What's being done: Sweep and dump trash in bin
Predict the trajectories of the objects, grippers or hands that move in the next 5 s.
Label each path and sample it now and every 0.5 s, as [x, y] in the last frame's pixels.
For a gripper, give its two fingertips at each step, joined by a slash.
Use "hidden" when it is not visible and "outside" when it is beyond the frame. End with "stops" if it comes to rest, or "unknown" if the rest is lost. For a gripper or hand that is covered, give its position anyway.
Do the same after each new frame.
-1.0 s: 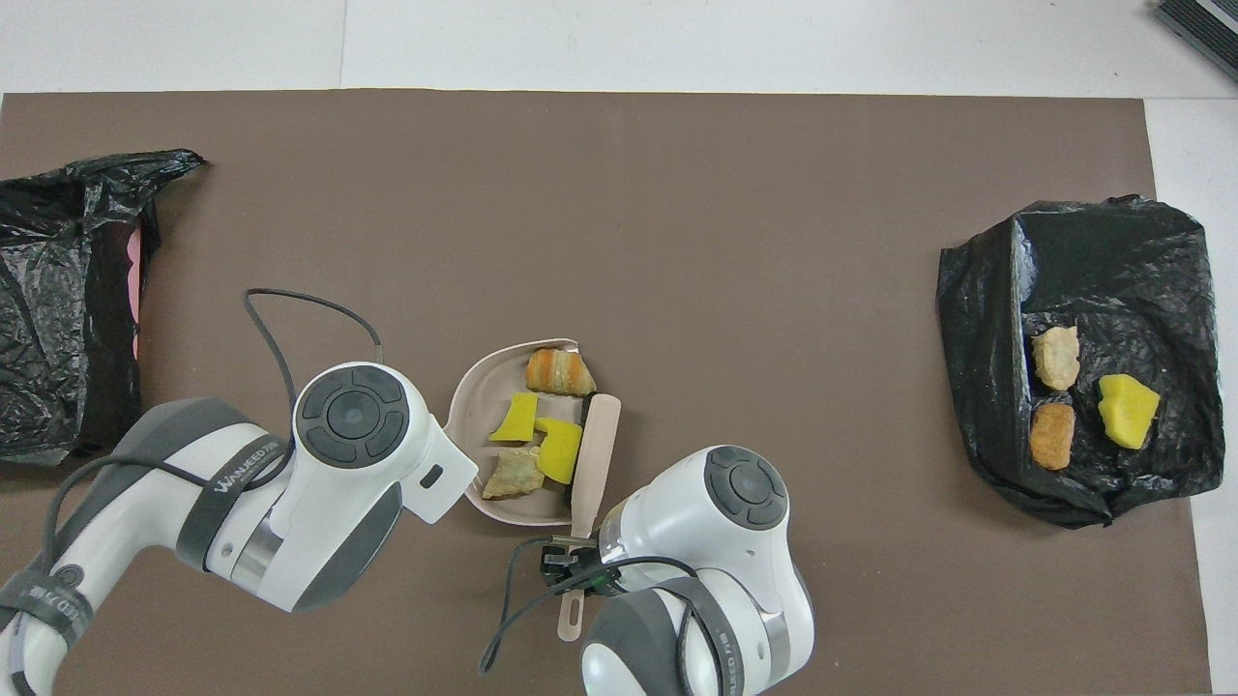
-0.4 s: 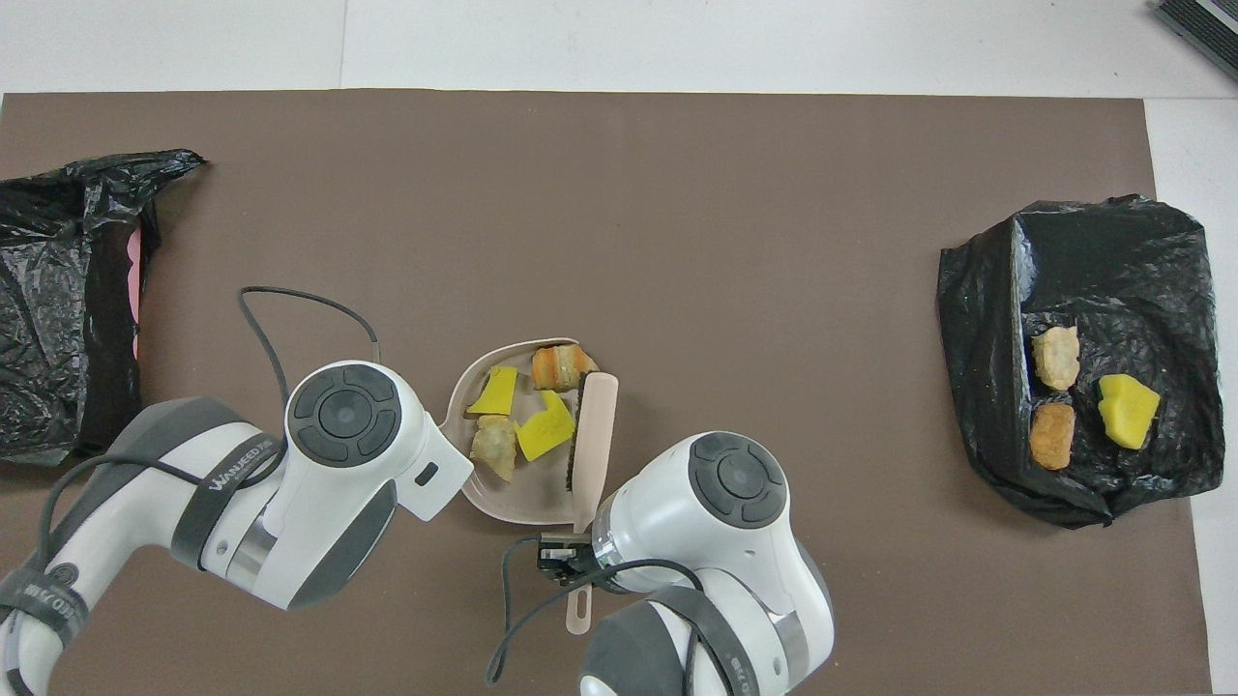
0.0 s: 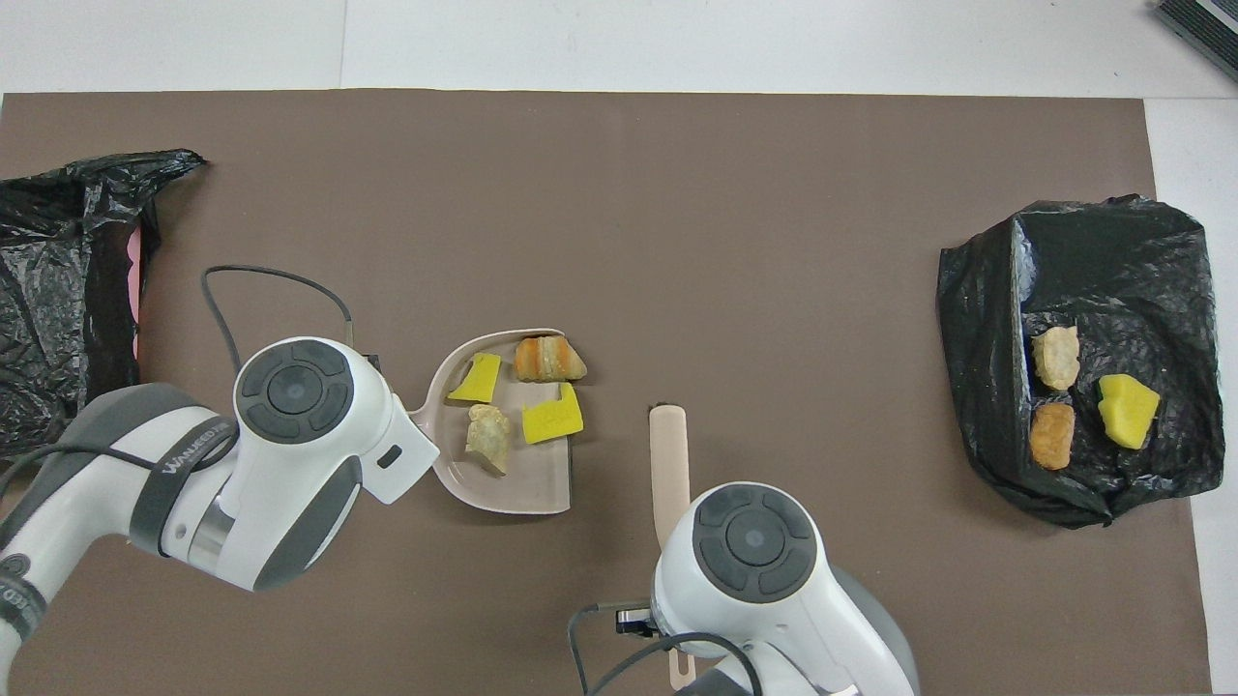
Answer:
beige dustpan: [487, 420] [412, 380] [366, 357] [82, 304] [28, 318] [6, 344] hidden hidden hidden [137, 240] [365, 222]
beige hand brush: [673, 539] [656, 594] [648, 588] [643, 579] stops
orange striped croissant piece: [549, 358] [481, 314] [434, 289] [128, 225] [70, 226] hidden [48, 213] [48, 213] [48, 213] hidden hidden
yellow sponge wedge: [476, 379] [404, 336] [354, 312] [59, 276] [8, 278] hidden hidden hidden hidden hidden hidden
yellow sponge block: [551, 416] [479, 376] [433, 353] [151, 292] [67, 292] [9, 308] [18, 332] [12, 307] [12, 307] [12, 307] hidden
pale bread piece: [487, 437] [406, 395] [358, 374] [81, 337] [29, 342] hidden [35, 385] stops
robot's left gripper: [377, 437]/[377, 412] [285, 389]/[286, 363] [118, 367]/[114, 340] outside outside outside outside outside outside [67, 314]/[45, 291] [308, 320]/[282, 305]
robot's right gripper: [690, 622]/[667, 623] [675, 682]/[653, 683] [661, 669]/[640, 670] [658, 644]/[610, 645] [715, 504]/[639, 504] [836, 397]/[752, 392] [1011, 347]/[916, 343] [1134, 353]/[1029, 348] stops

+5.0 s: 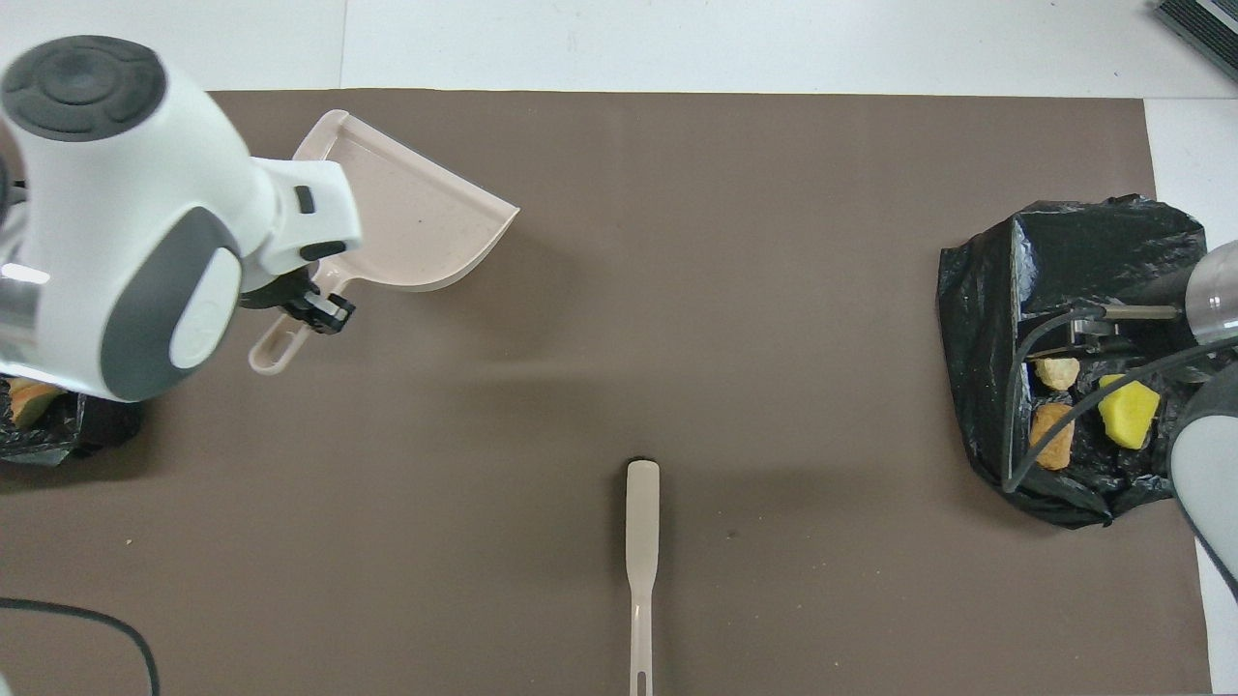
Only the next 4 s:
beige dustpan: [389, 220] [526, 217] [628, 211] [644, 237] [639, 249] stops
robot's left gripper: [329, 321]/[303, 308] [529, 298]/[503, 294] [631, 300]/[606, 301] [657, 322]/[633, 322] [647, 328]/[621, 329] [618, 317]/[551, 319] [437, 323]/[348, 321] [237, 330]/[136, 319] [55, 338]/outside

